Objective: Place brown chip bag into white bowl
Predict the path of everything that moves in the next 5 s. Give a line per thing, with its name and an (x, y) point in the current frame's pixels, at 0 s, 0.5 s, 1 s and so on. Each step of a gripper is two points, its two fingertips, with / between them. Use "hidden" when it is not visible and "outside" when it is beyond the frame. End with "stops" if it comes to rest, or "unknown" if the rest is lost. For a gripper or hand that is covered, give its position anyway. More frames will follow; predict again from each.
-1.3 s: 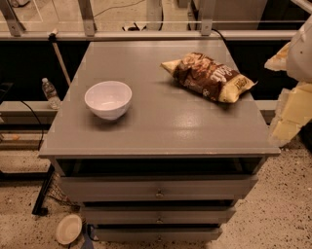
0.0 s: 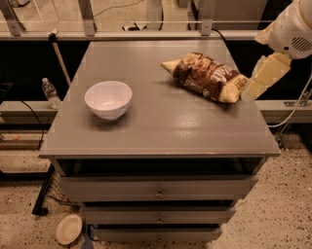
brown chip bag: (209, 78) (209, 78) (209, 78) (209, 78) (208, 78) (204, 75) (196, 71) (186, 53) (185, 48) (169, 41) (145, 38)
robot gripper with yellow fingers: (245, 99)/(256, 38) (232, 91)/(249, 40) (223, 91)/(243, 46) (215, 94)/(237, 53) (213, 89)/(225, 67) (212, 83)/(219, 70) (209, 71)/(213, 63) (204, 52)/(208, 42) (203, 46)/(208, 36) (191, 39)/(196, 28) (170, 34)/(175, 21)

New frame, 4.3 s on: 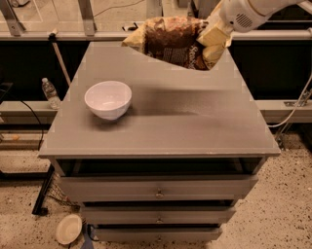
brown chip bag: (177, 42) (153, 39) (144, 39) (133, 45) (113, 57) (101, 65) (98, 71) (98, 75) (98, 78) (98, 82) (98, 82)
robot gripper with yellow fingers: (198, 40)/(203, 30) (177, 36)/(182, 24) (169, 35)/(174, 22) (159, 40)/(165, 27) (140, 50)/(144, 37) (127, 57)/(130, 44) (121, 63)/(125, 50) (121, 66)/(124, 52) (121, 68)/(124, 55) (126, 82)/(121, 40) (132, 94)/(118, 24)

